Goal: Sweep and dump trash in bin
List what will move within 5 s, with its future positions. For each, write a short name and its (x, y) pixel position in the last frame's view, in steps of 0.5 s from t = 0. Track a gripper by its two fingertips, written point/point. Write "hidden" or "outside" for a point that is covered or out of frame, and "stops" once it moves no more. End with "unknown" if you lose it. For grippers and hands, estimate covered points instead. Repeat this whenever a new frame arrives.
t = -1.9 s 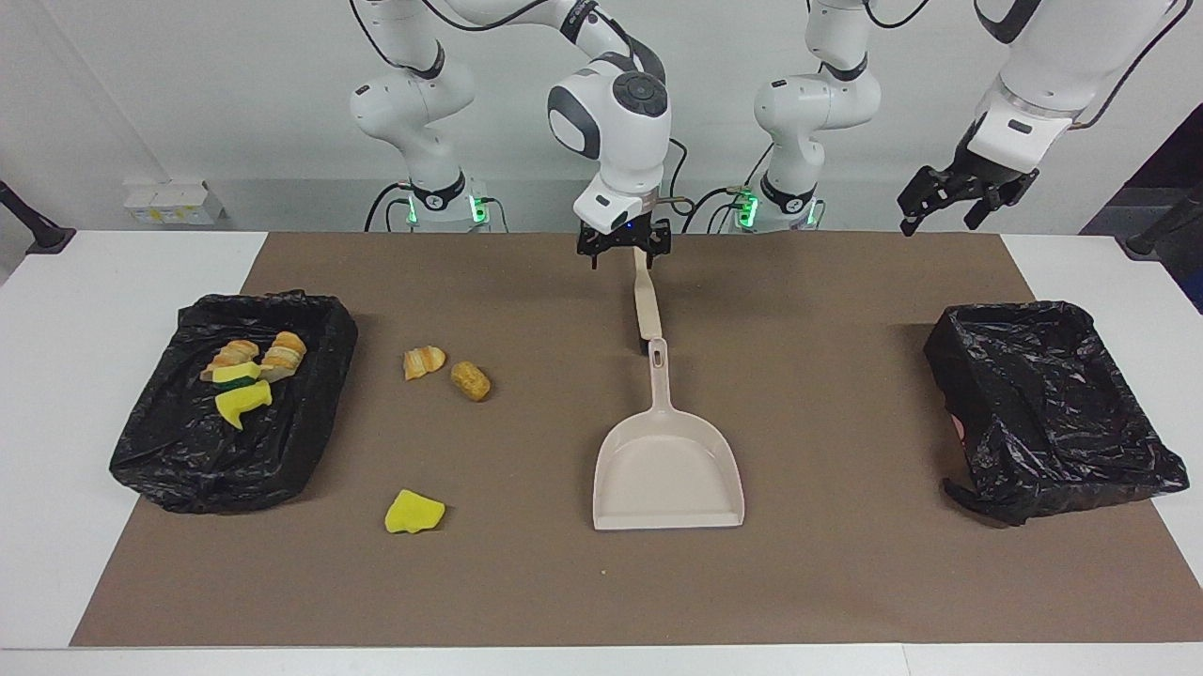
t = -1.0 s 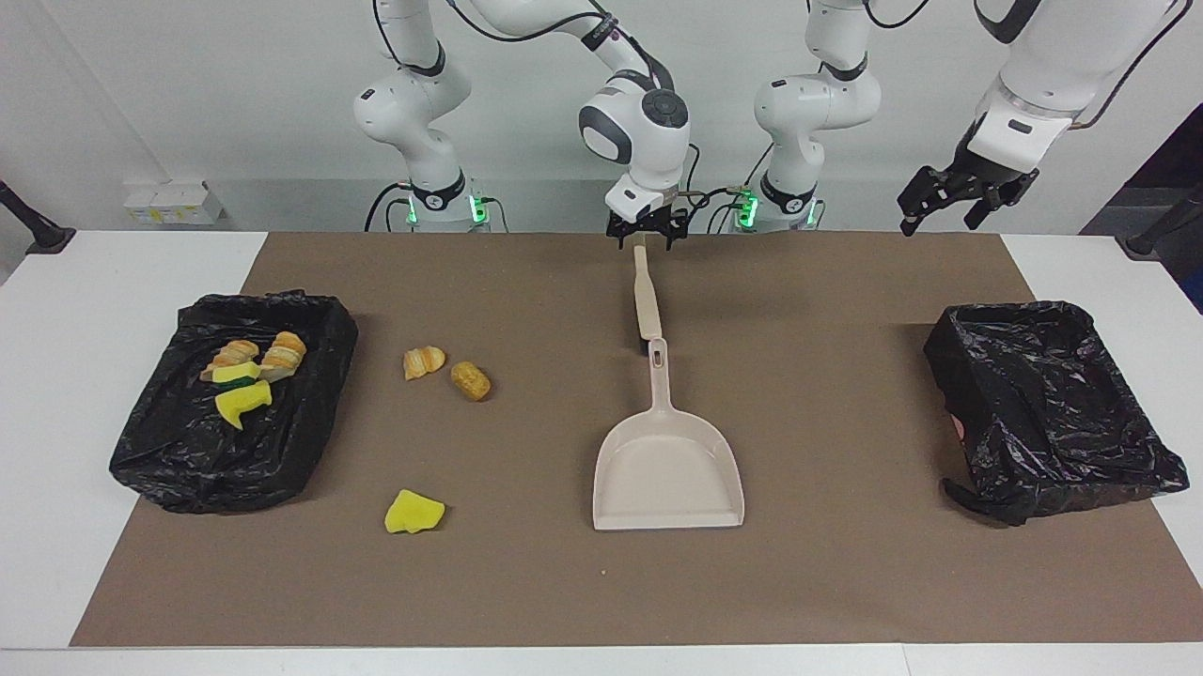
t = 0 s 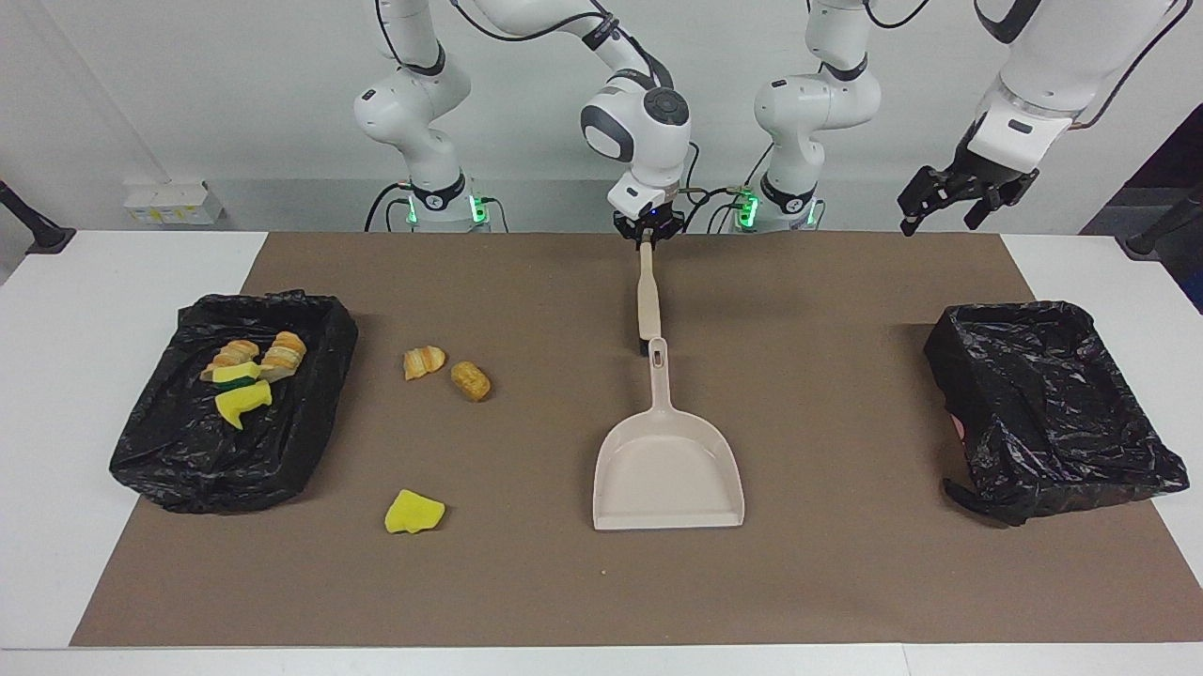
beige hand brush: (649, 299) (649, 299) (587, 282) (531, 288) (453, 303) (424, 313) (440, 345) (445, 354) (417, 350) (404, 339) (460, 342)
striped croissant piece: (425, 361) (425, 361) (425, 361) (425, 361) (425, 361) (425, 361) (427, 364) (430, 369) (432, 370) (431, 370) (475, 382)
brown oval bread roll: (470, 381) (470, 381) (470, 381) (470, 381) (470, 381) (470, 381) (470, 381) (477, 388) (481, 391) (481, 391) (507, 402)
robot's left gripper: (910, 231)/(969, 224) (910, 231)/(969, 224) (905, 229)/(968, 229) (798, 276)/(861, 278) (668, 357)/(723, 357) (638, 357)/(689, 359) (644, 363)/(696, 365) (640, 369)/(691, 372) (644, 378)/(688, 381) (662, 383)/(678, 387) (722, 377)/(736, 388)
robot's right gripper: (638, 249)/(650, 249) (641, 245)/(653, 246) (579, 222)/(592, 226) (513, 247)/(525, 253) (467, 250)/(478, 258) (462, 268)/(473, 275) (480, 300)/(492, 306) (493, 298)/(505, 304) (432, 285)/(445, 291) (443, 273)/(455, 278) (497, 282)/(510, 286)

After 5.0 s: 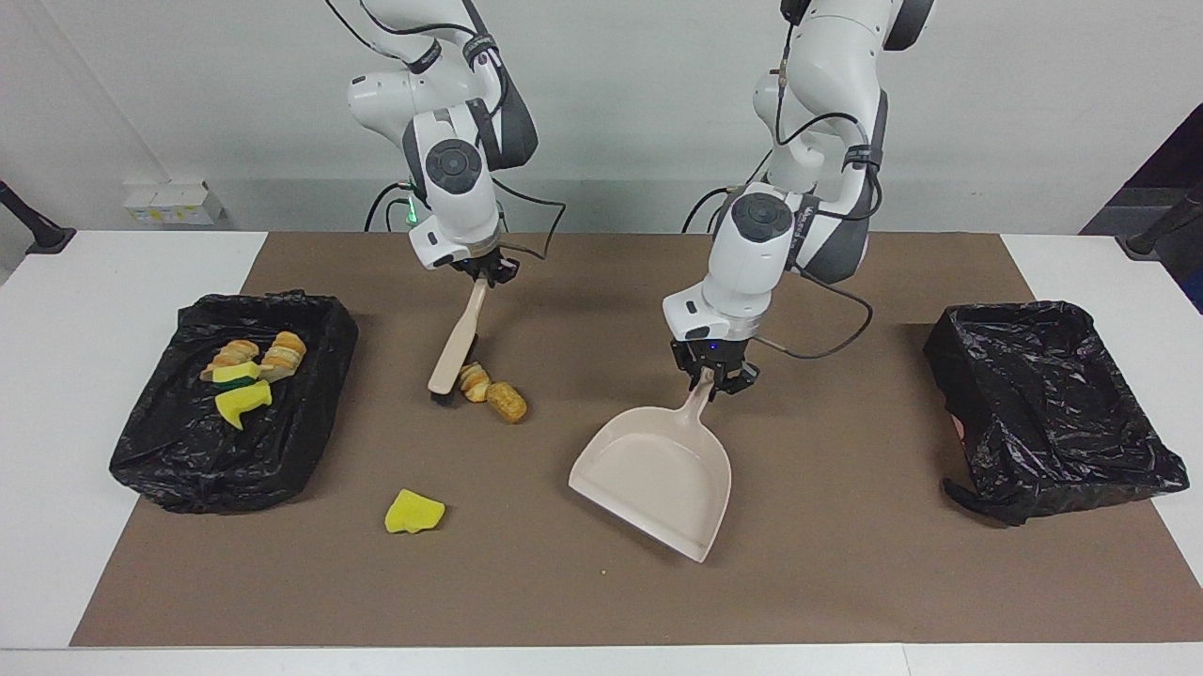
beige hand brush: (459, 342) (486, 351) (424, 401) (374, 446) (357, 471) (420, 463) (499, 426) (561, 396) (604, 370) (597, 357) (581, 348)
beige dustpan: (658, 469) (675, 426) (659, 401) (650, 385) stops
striped croissant piece: (474, 381) (505, 391) stops
brown oval bread roll: (506, 402) (534, 419) (536, 420) (538, 421) (538, 421) (538, 421) (541, 416) (572, 403) (594, 396) (578, 408) (567, 419)
yellow and green sponge: (414, 511) (414, 511) (414, 511) (414, 511) (414, 511) (459, 509) (545, 461) (597, 447) (634, 436) (643, 423) (649, 412)
robot's left gripper: (720, 378)/(734, 389) (741, 348)/(751, 362) (721, 343)/(729, 357) (719, 337)/(728, 351) stops
robot's right gripper: (496, 282)/(509, 286) (513, 286)/(527, 289) (444, 335)/(460, 337) (373, 368)/(389, 367) (358, 400)/(374, 399) (408, 388)/(423, 385) (477, 359)/(490, 354) (547, 331)/(560, 327) (576, 311)/(589, 307) (597, 292)/(611, 289) (557, 286)/(572, 284)

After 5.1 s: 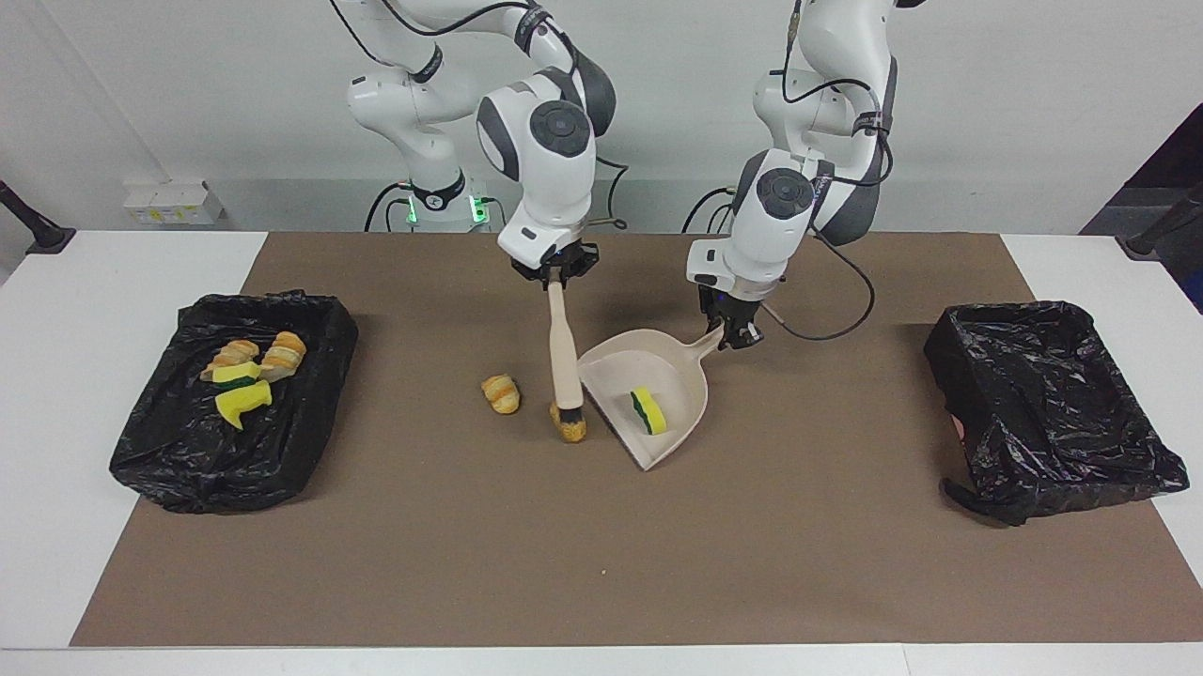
beige hand brush: (564, 351) (495, 364) (461, 362) (527, 365) (576, 359) (613, 336) (604, 334) (583, 358) (566, 400) (597, 405) (626, 365)
striped croissant piece: (500, 392) (500, 392) (500, 392) (554, 392) (588, 389) (617, 382) (618, 383) (619, 383) (621, 385) (622, 390) (649, 372)
brown oval bread roll: (568, 419) (568, 419) (568, 419) (582, 420) (596, 429) (607, 432) (607, 432) (607, 432) (610, 433) (620, 435) (624, 417)
robot's right gripper: (533, 292)/(547, 291) (470, 301)/(484, 303) (464, 303)/(477, 305) (515, 312)/(528, 311) (570, 302)/(583, 300) (593, 281)/(606, 279) (579, 285)/(593, 284) (543, 328)/(558, 325) (546, 354)/(561, 351) (574, 349)/(588, 346) (602, 304)/(615, 301)

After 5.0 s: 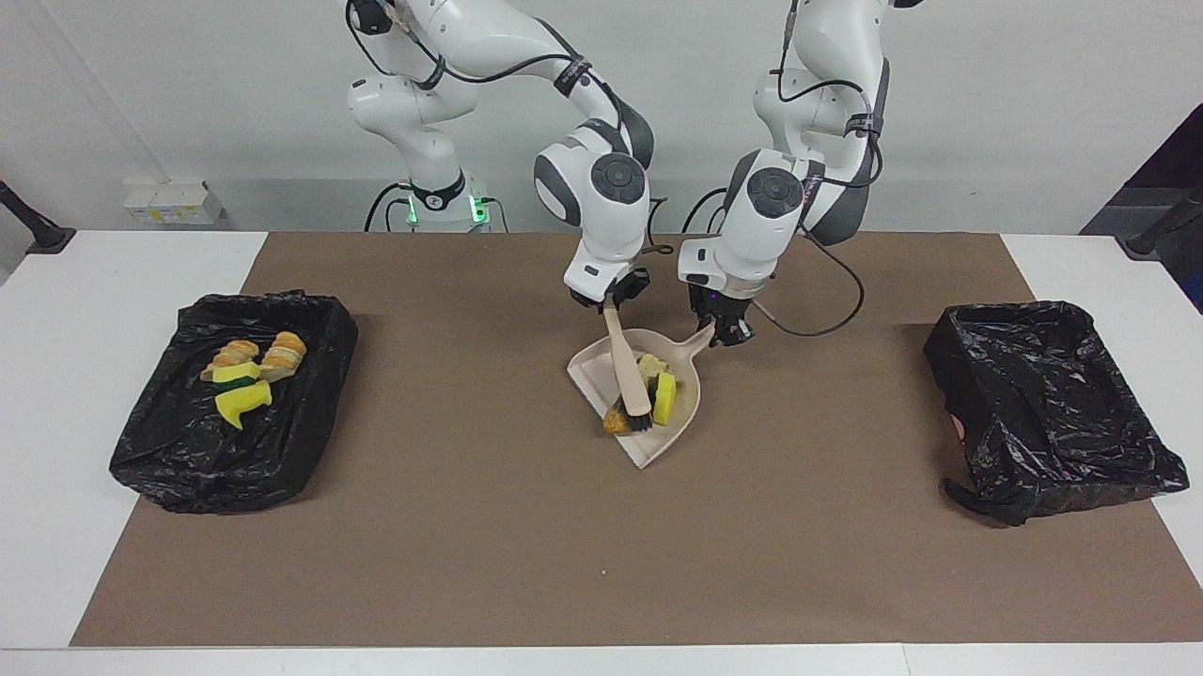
beige hand brush: (626, 366) (617, 330) (608, 325) (615, 315) (652, 293) stops
beige dustpan: (641, 389) (659, 405) (710, 433) (798, 418) (987, 380) (1086, 354) (1121, 338) (1123, 326) (1127, 315) (1119, 363) (1095, 416)
striped croissant piece: (649, 372) (663, 381) (709, 405) (790, 390) (957, 354) (1058, 330) (1067, 331) (1024, 347) (987, 361) stops
brown oval bread roll: (624, 417) (635, 411) (691, 446) (783, 439) (978, 408) (1072, 381) (1085, 386) (1053, 408) (1024, 428) stops
yellow and green sponge: (664, 398) (680, 411) (732, 435) (820, 418) (1006, 376) (1118, 355) (1130, 353) (1086, 362) (1050, 373) (1043, 387) hidden
robot's left gripper: (703, 334)/(714, 345) (712, 340)/(725, 350) (744, 355)/(760, 365) (820, 333)/(838, 341) (984, 279)/(1004, 284) (1100, 258)/(1123, 262) (1169, 233)/(1194, 240) (1174, 225)/(1198, 234) (1200, 224)/outside (1199, 273)/outside (1138, 330)/(1164, 341)
robot's right gripper: (602, 305)/(615, 302) (591, 271)/(604, 270) (590, 267)/(603, 266) (604, 257)/(618, 257) (640, 241)/(652, 241) (635, 248)/(647, 248) (633, 250)/(645, 250) (633, 251)/(647, 251) (629, 252)/(661, 252) (584, 252)/(634, 256) (490, 243)/(545, 248)

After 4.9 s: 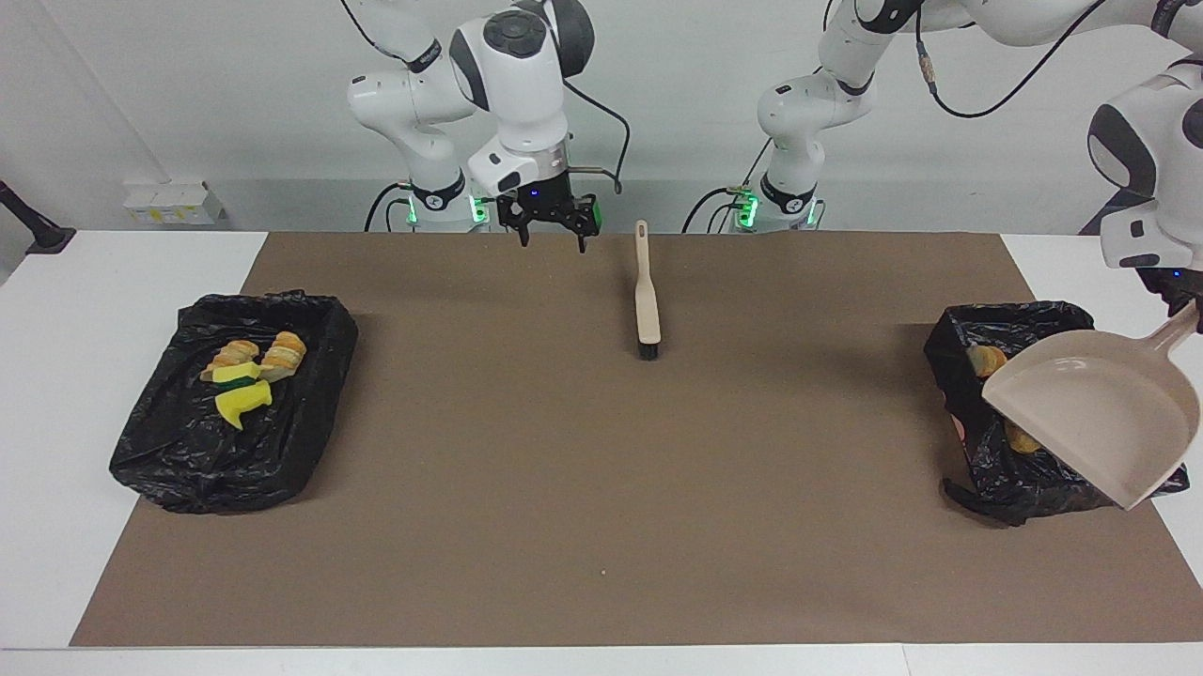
beige dustpan: (1100, 407) (1073, 454) (924, 461) (655, 458) (620, 443) stops
robot's left gripper: (1158, 323)/(1183, 335) (1032, 360)/(1060, 365) (773, 353)/(793, 355) (650, 370)/(668, 373) (622, 363)/(639, 365) (608, 360)/(648, 363) (639, 369)/(691, 369) (748, 362)/(803, 363) (861, 319)/(920, 318) (889, 291)/(951, 288) (918, 244)/(983, 240)
robot's right gripper: (508, 243)/(562, 249) (442, 242)/(500, 249) (395, 246)/(459, 257) (319, 270)/(389, 282) (290, 264)/(359, 279) (305, 253)/(371, 267) (315, 232)/(381, 243) (327, 230)/(393, 239) (315, 232)/(381, 242) stops

